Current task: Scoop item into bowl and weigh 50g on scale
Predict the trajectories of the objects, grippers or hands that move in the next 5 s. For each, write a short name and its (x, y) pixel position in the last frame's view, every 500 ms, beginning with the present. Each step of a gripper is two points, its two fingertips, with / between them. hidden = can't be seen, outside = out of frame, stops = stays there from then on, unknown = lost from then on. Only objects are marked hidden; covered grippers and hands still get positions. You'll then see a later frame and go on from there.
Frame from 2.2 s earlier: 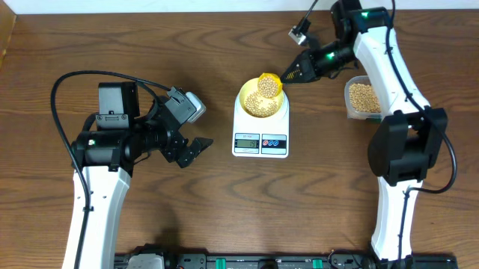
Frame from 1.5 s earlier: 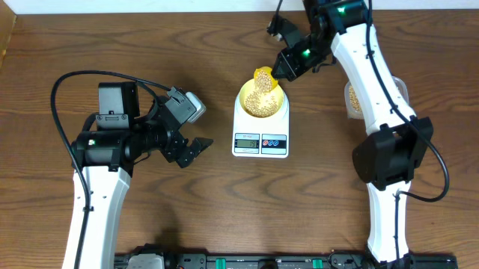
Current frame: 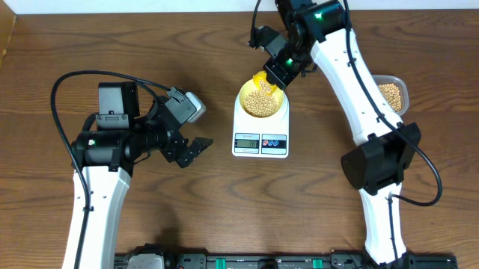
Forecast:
yellow scoop: (266, 82) (265, 83) (265, 84) (263, 87) (264, 86) (266, 86) (266, 87) (266, 88) (266, 87) (264, 85) (290, 63)
robot's right gripper: (269, 80)/(269, 80) (268, 81)/(268, 81) (269, 81)/(269, 81) (266, 84)/(266, 84) (271, 82)/(271, 82) (270, 83)/(270, 83) (267, 88)/(267, 88) (270, 84)/(270, 84) (269, 85)/(269, 85) (264, 87)/(264, 87) (280, 68)/(280, 68)

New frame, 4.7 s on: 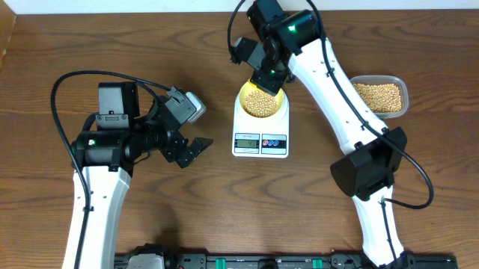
yellow scoop: (263, 84) (308, 49) (387, 49) (381, 62) (373, 84) (372, 87) (368, 91) (366, 92) (374, 87) (368, 76) (347, 67)
robot's right gripper: (264, 82)/(264, 82) (313, 49)/(313, 49) (393, 47)/(393, 47) (389, 59)/(389, 59) (378, 82)/(378, 82) (377, 84)/(377, 84) (368, 86)/(368, 86) (366, 89)/(366, 89) (384, 83)/(384, 83) (379, 75)/(379, 75) (366, 63)/(366, 63)

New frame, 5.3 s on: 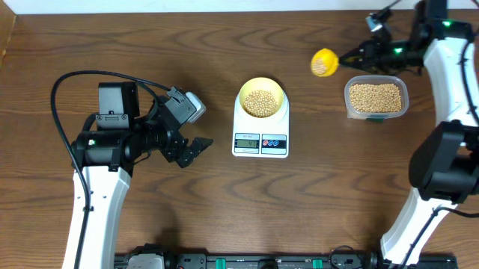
yellow scoop: (326, 63) (289, 66) (275, 72) (267, 84) (267, 85) (262, 88) (258, 90) (257, 88) stops
robot's right gripper: (337, 61)/(337, 61) (299, 64)/(299, 64) (285, 71)/(285, 71) (274, 81)/(274, 81) (273, 83)/(273, 83) (265, 89)/(265, 89) (265, 87)/(265, 87) (265, 86)/(265, 86) stops

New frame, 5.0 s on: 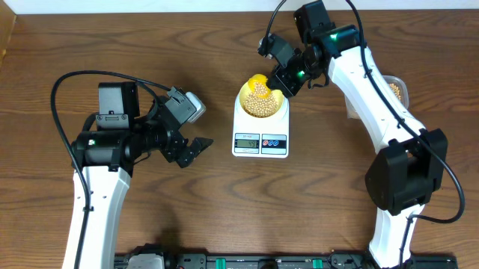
yellow scoop: (260, 86) (259, 85) (259, 83) (258, 82) (266, 77) (280, 67) (327, 63) (376, 73) (396, 80) (394, 77) hidden
robot's right gripper: (268, 85)/(268, 85) (268, 84)/(268, 84) (268, 83)/(268, 83) (269, 82)/(269, 82) (276, 76)/(276, 76) (286, 67)/(286, 67) (340, 58)/(340, 58) (396, 77)/(396, 77) (397, 73)/(397, 73) (374, 61)/(374, 61) (345, 32)/(345, 32)

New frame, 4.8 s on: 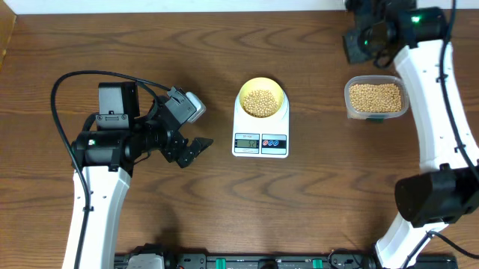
yellow scoop: hidden (315, 44) (274, 65) (259, 81) (261, 82) (262, 85) (262, 88) (263, 90) (261, 94) (259, 98) (258, 97)
robot's right gripper: (353, 43)/(353, 43) (314, 48)/(314, 48) (282, 68)/(282, 68) (265, 82)/(265, 82) (266, 82)/(266, 82) (267, 85)/(267, 85) (267, 89)/(267, 89) (267, 91)/(267, 91) (266, 94)/(266, 94) (263, 98)/(263, 98) (266, 95)/(266, 95)

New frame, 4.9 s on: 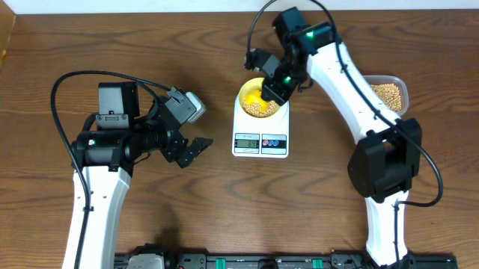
yellow scoop: (257, 99) (262, 90) (288, 70) (336, 63) (375, 73) (392, 79) (394, 81) (390, 82) (385, 82) (385, 92) (385, 102)
robot's right gripper: (264, 97)/(264, 97) (272, 85)/(272, 85) (296, 65)/(296, 65) (359, 60)/(359, 60) (399, 77)/(399, 77) (390, 76)/(390, 76) (388, 76)/(388, 76) (394, 77)/(394, 77) (393, 79)/(393, 79) (397, 87)/(397, 87) (396, 100)/(397, 101)

